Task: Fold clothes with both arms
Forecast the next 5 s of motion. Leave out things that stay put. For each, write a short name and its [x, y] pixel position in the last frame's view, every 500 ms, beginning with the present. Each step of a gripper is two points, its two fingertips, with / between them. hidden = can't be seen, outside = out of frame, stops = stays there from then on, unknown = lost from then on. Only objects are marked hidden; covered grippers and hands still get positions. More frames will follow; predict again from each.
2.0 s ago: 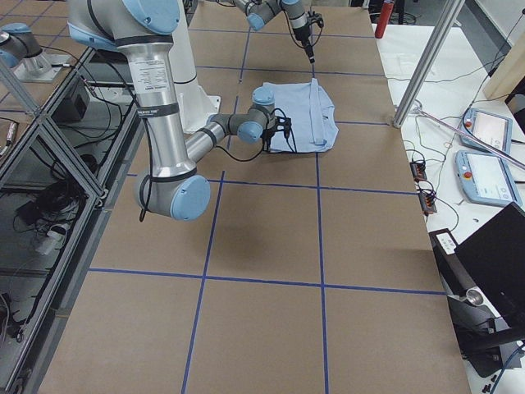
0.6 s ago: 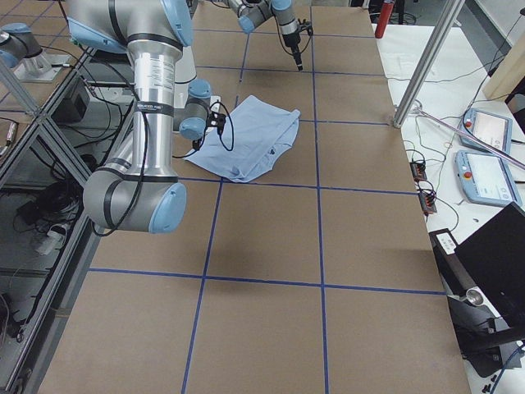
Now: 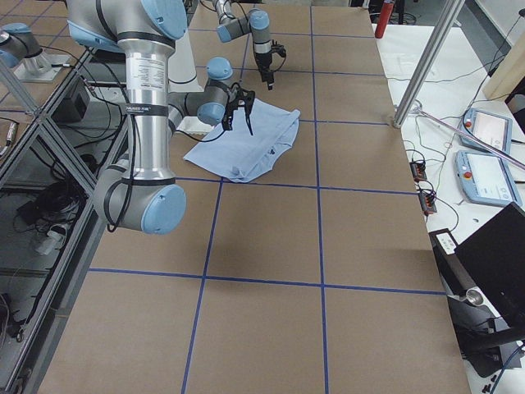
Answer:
light blue shirt: [245, 140] [245, 140] [245, 140] [245, 140] [245, 140] [249, 138] [256, 134] [265, 130] [281, 125] [298, 121] [305, 119]
robot's left gripper: [264, 83]/[270, 91] [253, 91]/[261, 98] [248, 94]/[256, 101] [243, 96]/[250, 103] [245, 98]/[250, 102] [250, 99]/[250, 100] [259, 96]/[260, 96] [287, 91]/[287, 91] [319, 88]/[319, 88] [344, 93]/[344, 93] [350, 87]/[353, 90]
robot's right gripper: [236, 111]/[231, 129] [247, 110]/[242, 128] [248, 111]/[243, 129] [248, 111]/[243, 129] [249, 111]/[243, 129] [249, 111]/[243, 130] [249, 113]/[244, 131] [251, 114]/[245, 132] [257, 115]/[251, 133] [260, 115]/[254, 133] [265, 110]/[260, 128]

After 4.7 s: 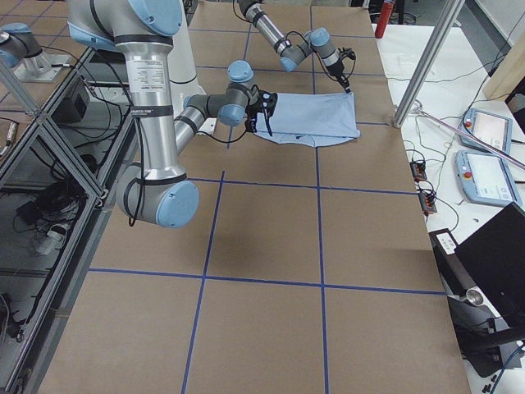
robot's left gripper: [348, 93]/[348, 93] [348, 80]/[353, 85] [332, 58]/[335, 65] [322, 49]/[325, 56] [320, 49]/[323, 56] [320, 50]/[322, 56] stops
robot's right gripper: [261, 113]/[255, 131] [269, 111]/[265, 129] [271, 108]/[272, 123] [263, 106]/[272, 115] [263, 111]/[273, 116] [261, 115]/[269, 119] [260, 118]/[265, 121] [260, 117]/[264, 120] stops

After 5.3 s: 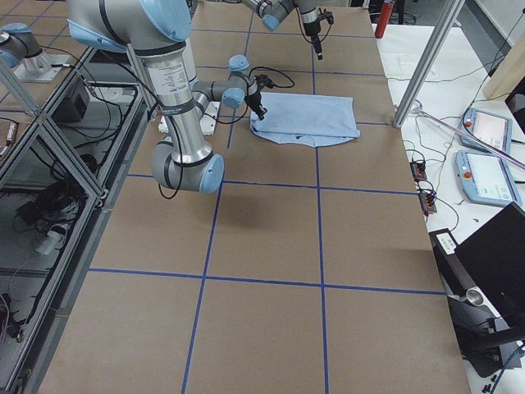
robot's left gripper: [318, 54]/[320, 61] [317, 54]/[320, 61] [317, 55]/[320, 62] [317, 56]/[320, 63] [299, 63]/[303, 69] [260, 81]/[267, 87] [243, 91]/[251, 99] [241, 95]/[248, 103] [243, 98]/[249, 104] [245, 101]/[246, 103] [245, 101]/[245, 101]
robot's right gripper: [262, 119]/[262, 119] [257, 130]/[257, 130] [248, 139]/[248, 140] [255, 123]/[258, 133] [263, 106]/[266, 122] stops

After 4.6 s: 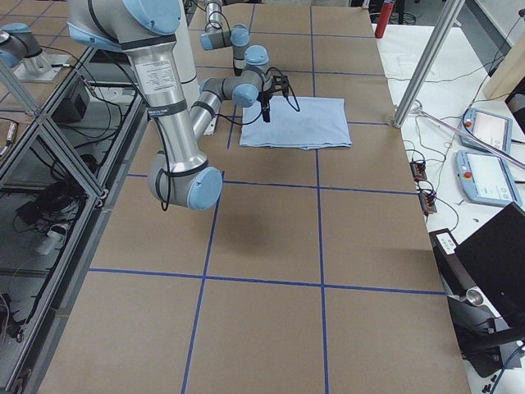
light blue shirt: [296, 123] [296, 123] [295, 122] [295, 122] [295, 122] [295, 122] [296, 122] [296, 122] [295, 121] [286, 118] [282, 117]
robot's left gripper: [245, 101]/[246, 102] [244, 100]/[245, 101] [244, 100]/[244, 100] [244, 100]/[244, 100] [244, 100]/[244, 100] [244, 100]/[244, 100] [244, 100]/[244, 100] [244, 100]/[245, 100] [244, 97]/[244, 97] [237, 90]/[237, 90] [230, 84]/[230, 84]
robot's right gripper: [267, 105]/[268, 122] [265, 107]/[266, 123] [253, 114]/[247, 128] [249, 127]/[240, 140] [248, 132]/[238, 145] [247, 134]/[238, 145] [246, 136]/[240, 144] [247, 137]/[246, 138] [249, 131]/[248, 131] [239, 126]/[239, 126] [233, 123]/[232, 123]

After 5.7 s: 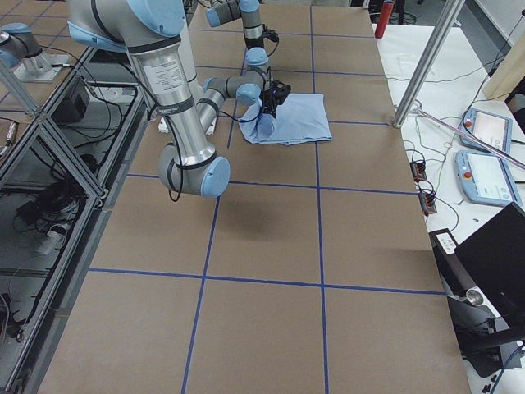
light blue shirt: [286, 117] [293, 117] [298, 117] stops
robot's left gripper: [261, 78]/[261, 78] [284, 82]/[284, 82] [308, 85]/[309, 85] [320, 87]/[326, 91] [318, 80]/[326, 86] [315, 73]/[322, 79] stops
robot's right gripper: [274, 115]/[273, 115] [295, 116]/[294, 117] [311, 118]/[311, 119] [325, 120]/[321, 127] [323, 105]/[317, 119] [295, 101]/[295, 114] [278, 106]/[283, 115] [275, 108]/[279, 114] [273, 113]/[274, 115] stops

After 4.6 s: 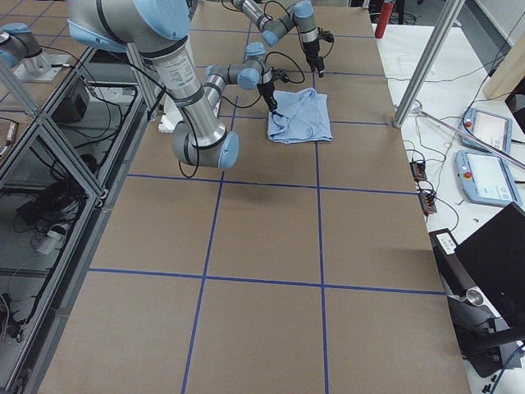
robot's left gripper: [314, 73]/[321, 78] [313, 73]/[321, 79] [313, 74]/[320, 79] [313, 74]/[320, 79] [314, 74]/[321, 79] [316, 69]/[322, 74] [329, 37]/[331, 45] outside/[329, 9] outside outside outside
robot's right gripper: [272, 112]/[274, 114] [273, 114]/[275, 116] [280, 113]/[280, 113] [303, 120]/[303, 120] [312, 127]/[314, 129] [322, 120]/[329, 129] [346, 126]/[356, 140] [357, 177]/[371, 196] [329, 208]/[340, 233] [315, 222]/[320, 249] [294, 240]/[296, 266]

